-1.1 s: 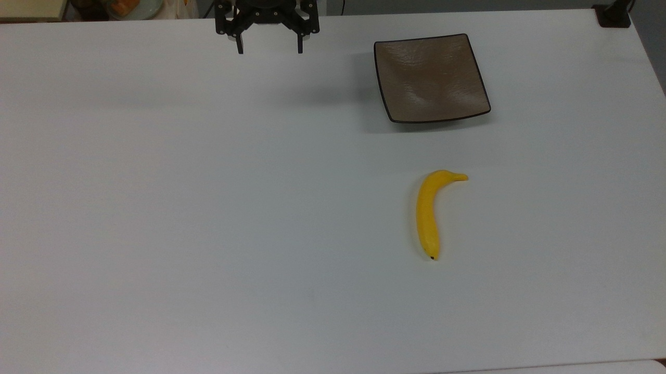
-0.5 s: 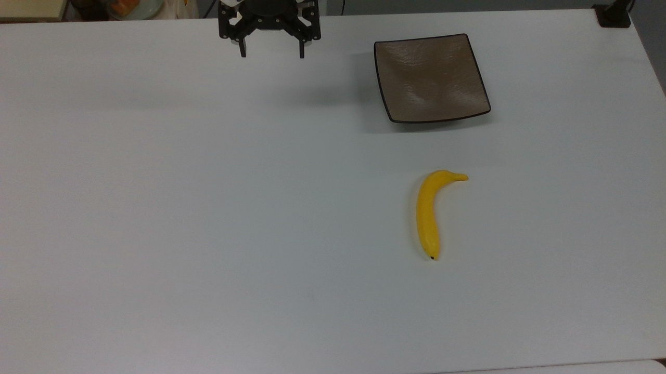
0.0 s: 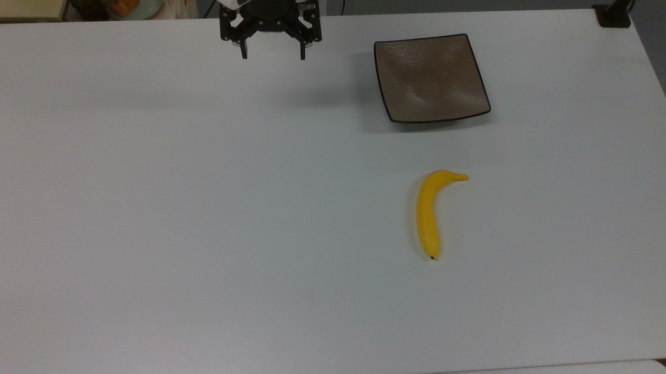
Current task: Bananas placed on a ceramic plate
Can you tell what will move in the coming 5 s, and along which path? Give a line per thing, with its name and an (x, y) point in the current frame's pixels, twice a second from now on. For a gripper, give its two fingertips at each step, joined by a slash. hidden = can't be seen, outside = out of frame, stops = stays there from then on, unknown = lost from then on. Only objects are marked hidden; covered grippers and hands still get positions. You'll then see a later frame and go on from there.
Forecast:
yellow banana: (429, 208) (429, 208) (429, 208) (429, 208) (429, 208) (436, 212) (442, 218) (436, 210) (423, 145) (423, 83) (425, 67)
gripper: (248, 55)/(300, 56) (260, 63)/(312, 63) (303, 105)/(353, 108) (365, 151)/(414, 154) (404, 185)/(451, 187) (420, 207)/(459, 208) (433, 218)/(449, 219) (430, 218)/(446, 218) (403, 135)/(421, 137) (402, 72)/(418, 71) (417, 54)/(443, 50)

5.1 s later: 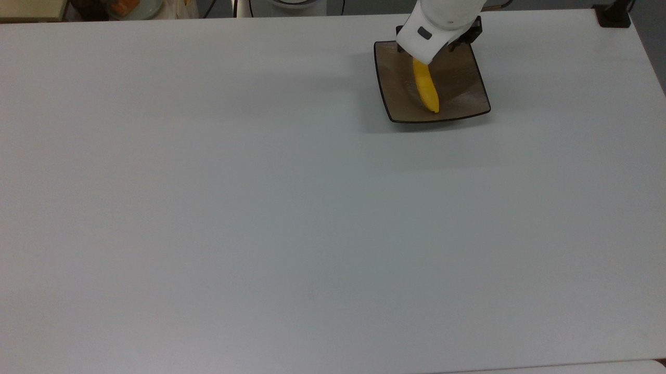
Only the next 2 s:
gripper: (413, 53)/(448, 49) (385, 66)/(429, 63) (348, 88)/(397, 90) (288, 71)/(341, 76) (261, 70)/(314, 76)

